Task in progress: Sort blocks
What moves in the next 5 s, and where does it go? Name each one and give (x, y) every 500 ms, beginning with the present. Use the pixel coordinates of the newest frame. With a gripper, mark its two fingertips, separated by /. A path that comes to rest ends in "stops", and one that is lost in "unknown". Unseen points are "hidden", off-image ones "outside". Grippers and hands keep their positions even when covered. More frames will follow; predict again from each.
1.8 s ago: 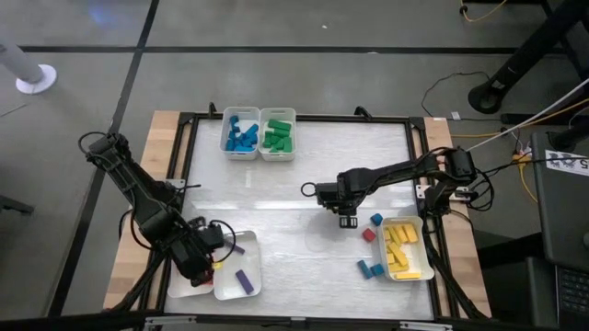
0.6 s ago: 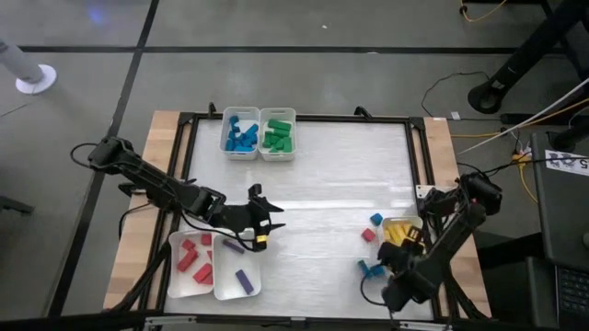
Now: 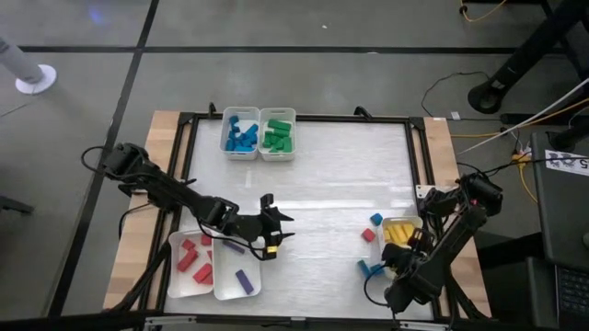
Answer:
long blue block: (364, 269) (364, 269) hidden hidden hidden hidden hidden hidden hidden (236, 144) (235, 145)
robot's left gripper: (294, 221)/(295, 233) (296, 225)/(296, 236) (296, 225)/(296, 236) (296, 225)/(296, 237) (296, 226)/(296, 237) (296, 226)/(296, 237) (292, 223)/(292, 235) (249, 198)/(250, 209) (231, 171)/(233, 182) (222, 147)/(226, 160) (238, 154)/(242, 167)
robot's right gripper: (407, 259)/(413, 245) (407, 268)/(413, 255) (355, 282)/(362, 270) (357, 274)/(365, 263) (360, 268)/(368, 258) (361, 267)/(368, 259) (349, 248)/(351, 245) (304, 199)/(305, 195) (244, 163)/(244, 158) (235, 149)/(233, 144) (234, 149)/(233, 143)

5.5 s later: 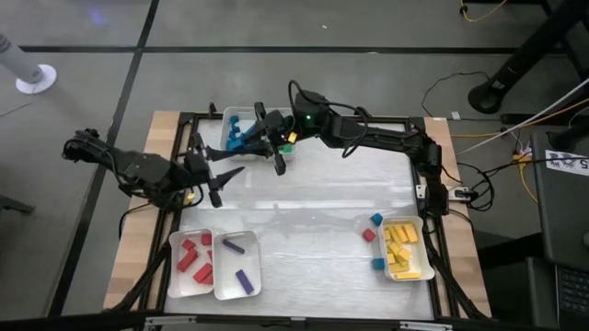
long blue block: (235, 145) (239, 156) (236, 149) (235, 149) (235, 150) (235, 152) (237, 153) (240, 151) (246, 145) (253, 139) (253, 135)
robot's left gripper: (240, 152)/(244, 164) (237, 152)/(242, 164) (239, 153)/(243, 165) (243, 146)/(247, 156) (248, 153)/(248, 155) (245, 148)/(250, 160) (247, 153)/(248, 155) (247, 152)/(248, 154) (239, 132)/(240, 133) (237, 119)/(239, 121) (234, 122)/(239, 126)
robot's right gripper: (235, 151)/(233, 147) (238, 160)/(236, 156) (235, 153)/(234, 149) (233, 155)/(232, 151) (234, 156)/(232, 151) (235, 158)/(233, 154) (235, 158)/(233, 154) (236, 162)/(233, 152) (262, 134)/(260, 122) (323, 165)/(326, 153) (349, 196)/(351, 184)

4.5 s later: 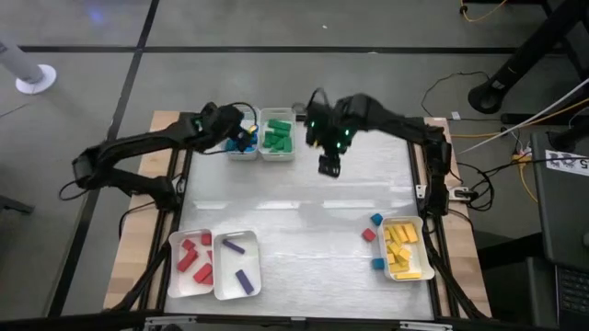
red cube: (369, 235) (369, 235) (369, 235) (370, 236) (372, 237) (374, 237) hidden hidden hidden hidden (378, 250)
robot's left gripper: (237, 119)/(239, 121) (234, 122)/(239, 126) (240, 126)/(245, 131) stops
robot's right gripper: (323, 165)/(326, 153) (349, 196)/(351, 184) (358, 222)/(363, 211) (362, 238)/(368, 228) (363, 237)/(370, 227) (367, 237)/(375, 228) (369, 242)/(375, 231) (374, 239)/(380, 228) (374, 240)/(378, 230) (371, 239)/(373, 230) (368, 257)/(373, 248)

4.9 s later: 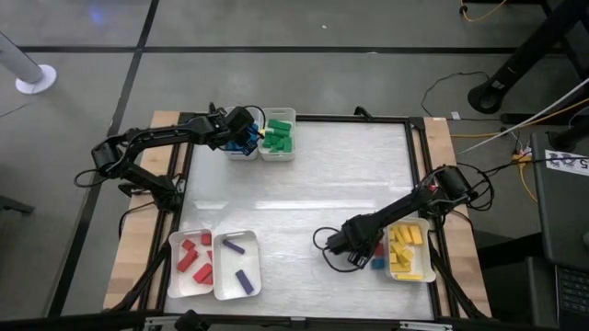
blue cube: (378, 264) (378, 268) (378, 268) (378, 268) (379, 272) (379, 275) (379, 276) (379, 277) hidden hidden hidden
robot's right gripper: (371, 250)/(376, 242) (357, 262)/(362, 254) (365, 251)/(371, 244) (372, 255)/(380, 249) (372, 261)/(380, 256) (360, 267)/(368, 261) (363, 264)/(371, 258) (367, 266)/(375, 259) stops

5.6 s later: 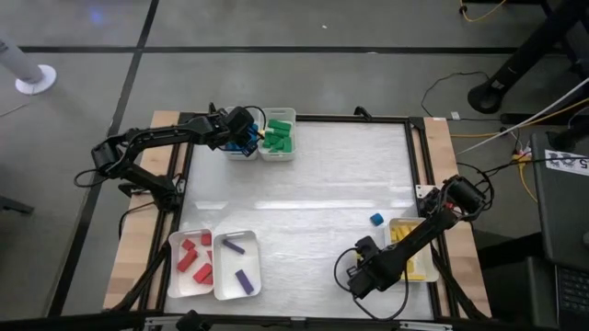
red cube: hidden hidden hidden hidden (248, 210) (248, 209) (254, 194) (263, 184) (271, 177) stops
robot's left gripper: (241, 127)/(246, 133) (241, 127)/(246, 133) (230, 158)/(234, 164) (214, 187)/(217, 193) (233, 198)/(235, 203) (242, 200)/(242, 208) (243, 198)/(243, 205) (248, 183)/(251, 190) (252, 179)/(256, 186) stops
robot's right gripper: (369, 267)/(378, 263) (367, 262)/(371, 260) (329, 233)/(332, 228) (260, 225)/(260, 218) (247, 213)/(247, 206) (246, 210)/(246, 203) (252, 195)/(253, 189) (263, 181)/(265, 176) (269, 179)/(271, 173) stops

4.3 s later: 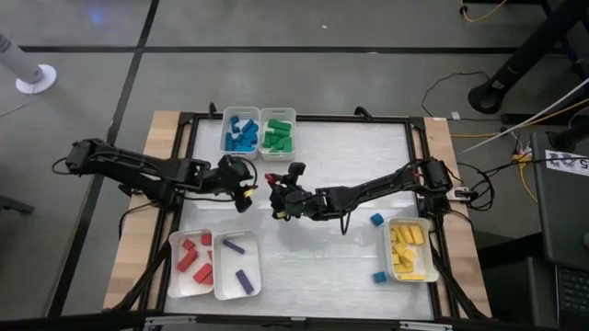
red cube: (271, 178) (271, 178) (271, 178) (271, 179) (272, 179) (272, 179) (271, 179) (271, 178) (270, 178) (255, 198) (226, 229)
robot's left gripper: (254, 178)/(257, 185) (256, 178)/(260, 185) (257, 175)/(260, 183) (257, 176)/(262, 187) (263, 171)/(269, 181) (266, 171)/(273, 179) (268, 172)/(275, 181) (272, 174)/(275, 178) (270, 175)/(273, 179) (258, 186)/(261, 191) (203, 240)/(204, 244)
robot's right gripper: (270, 179)/(272, 174) (270, 179)/(272, 174) (270, 179)/(272, 174) (270, 179)/(272, 174) (272, 180)/(274, 175) (272, 180)/(274, 175) (270, 180)/(272, 174) (270, 180)/(272, 174) (268, 184)/(272, 174) (275, 184)/(280, 172) (284, 195)/(288, 183)

